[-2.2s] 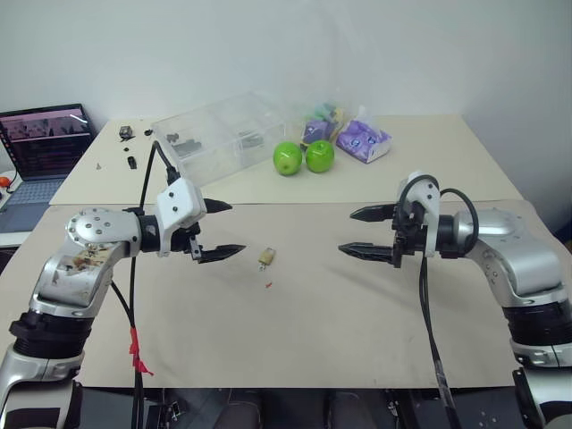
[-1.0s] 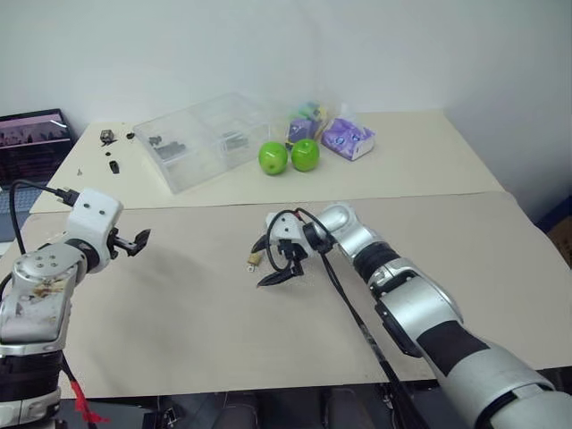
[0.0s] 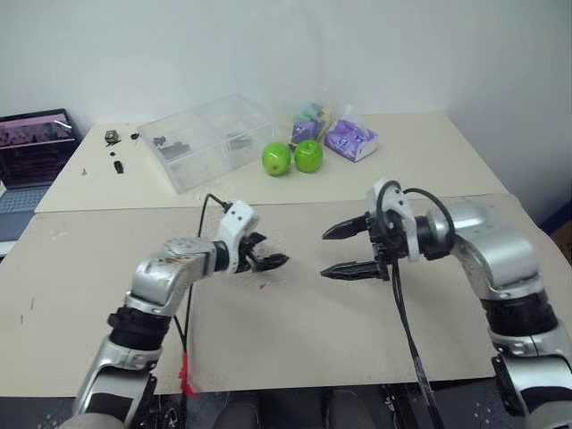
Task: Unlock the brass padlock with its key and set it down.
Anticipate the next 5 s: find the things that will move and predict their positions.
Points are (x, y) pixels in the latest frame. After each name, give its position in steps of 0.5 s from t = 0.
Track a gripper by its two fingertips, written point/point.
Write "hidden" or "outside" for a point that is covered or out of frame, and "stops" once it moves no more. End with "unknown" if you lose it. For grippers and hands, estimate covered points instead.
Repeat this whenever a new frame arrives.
brass padlock: hidden hidden (266, 256) (268, 252) (271, 249) (270, 252) (268, 251) (268, 251) (269, 252) (273, 254) (283, 273)
left gripper: (290, 257)/(266, 238) (289, 263)/(266, 245) (278, 269)/(258, 252) (266, 261)/(259, 256) (263, 265)/(257, 260) (269, 267)/(262, 258) (280, 253)/(270, 242) (278, 257)/(265, 246) (277, 260)/(265, 250) (278, 260)/(269, 252) (283, 280)/(278, 267)
right gripper: (320, 273)/(322, 237) (329, 272)/(337, 239) (335, 272)/(346, 241) (338, 271)/(350, 241) (340, 270)/(353, 241) (340, 270)/(355, 241) (341, 273)/(357, 244) (341, 272)/(357, 244) (341, 272)/(357, 243) (341, 268)/(357, 240) (339, 266)/(355, 238)

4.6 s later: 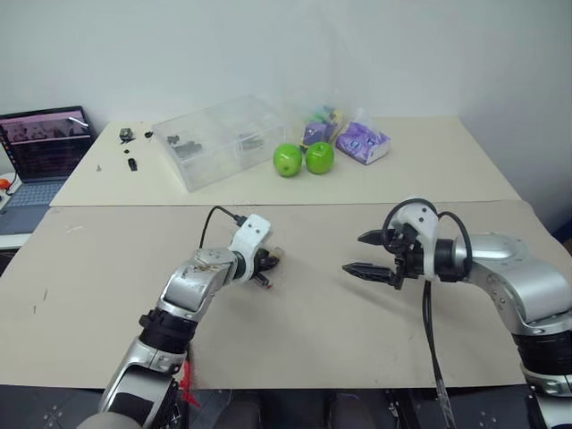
brass padlock: (274, 255) (285, 278) (280, 287) (274, 295) (272, 298) (270, 298) (267, 298) (267, 298) (265, 299) (264, 299) (280, 275)
small silver key: hidden hidden hidden (258, 301) (258, 301) (257, 300) (254, 300) (253, 300) (252, 301) (250, 301) (266, 277)
left gripper: (279, 260)/(270, 252) (284, 285)/(281, 271) (264, 286)/(262, 262) (245, 287)/(243, 254) (231, 291)/(230, 254) (224, 294)/(222, 256) (221, 291)/(217, 253) (217, 290)/(214, 253) (212, 290)/(209, 253) (207, 290)/(205, 254) (238, 284)/(230, 250)
right gripper: (341, 267)/(357, 239) (339, 265)/(355, 238) (340, 278)/(353, 249) (341, 291)/(352, 260) (312, 295)/(321, 264) (276, 298)/(283, 266) (263, 305)/(270, 272) (259, 307)/(266, 275) (256, 307)/(262, 284) (253, 307)/(257, 292) (270, 283)/(274, 268)

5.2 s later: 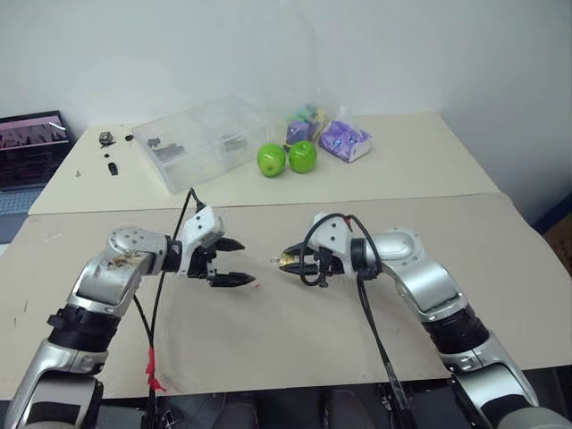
brass padlock: (290, 259) (302, 264) (306, 262) (335, 239) (332, 246) (331, 250) (330, 253) stops
small silver key: (275, 261) (287, 265) (290, 263) (319, 239) (316, 247) (315, 252) (314, 255) stops
left gripper: (256, 279)/(245, 248) (267, 261)/(260, 253) (287, 255)/(290, 251) (296, 226)/(300, 223) (300, 237)/(306, 232) (306, 253)/(312, 246) (310, 264)/(317, 255) stops
right gripper: (279, 267)/(282, 252) (290, 273)/(293, 256) (293, 269)/(297, 254) (323, 247)/(326, 230) (321, 255)/(323, 237) (319, 259)/(322, 242) (317, 262)/(320, 244) stops

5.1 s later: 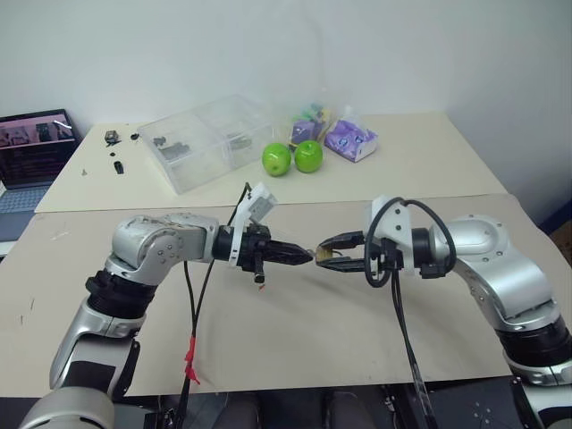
left gripper: (312, 259)/(314, 256) (310, 256)/(312, 253) (305, 231)/(313, 223) (307, 238)/(317, 227) (315, 247)/(325, 237) (322, 256)/(334, 247) (324, 259)/(334, 252) (325, 259)/(332, 254) (324, 257)/(331, 253) (322, 249)/(328, 245) (321, 245)/(327, 240)
right gripper: (316, 264)/(318, 246) (314, 261)/(316, 242) (315, 266)/(316, 248) (315, 268)/(318, 249) (315, 267)/(318, 248) (315, 267)/(319, 248) (316, 266)/(319, 248) (315, 271)/(319, 243) (318, 274)/(324, 240) (328, 263)/(330, 248) (335, 255)/(336, 253)

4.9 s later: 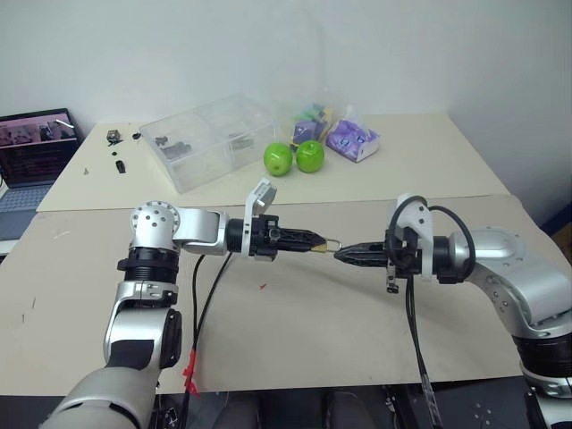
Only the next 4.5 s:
brass padlock: (324, 246) (327, 247) (324, 250) (323, 253) (321, 256) (300, 283) (293, 298) (288, 294) (286, 293) (290, 293)
left gripper: (320, 245)/(326, 240) (323, 245)/(330, 240) (319, 249)/(325, 245) (320, 250)/(326, 246) (318, 252)/(324, 247) (297, 280)/(303, 275) (290, 295)/(296, 291) (282, 290)/(293, 283) (265, 273)/(270, 256) (257, 252)/(240, 225)
right gripper: (333, 256)/(334, 254) (341, 252)/(342, 249) (338, 245)/(339, 242) (330, 257)/(331, 254) (336, 268)/(337, 266) (358, 257)/(359, 254) (353, 261)/(356, 245) (346, 269)/(353, 232) (345, 274)/(351, 236) (347, 278)/(352, 240)

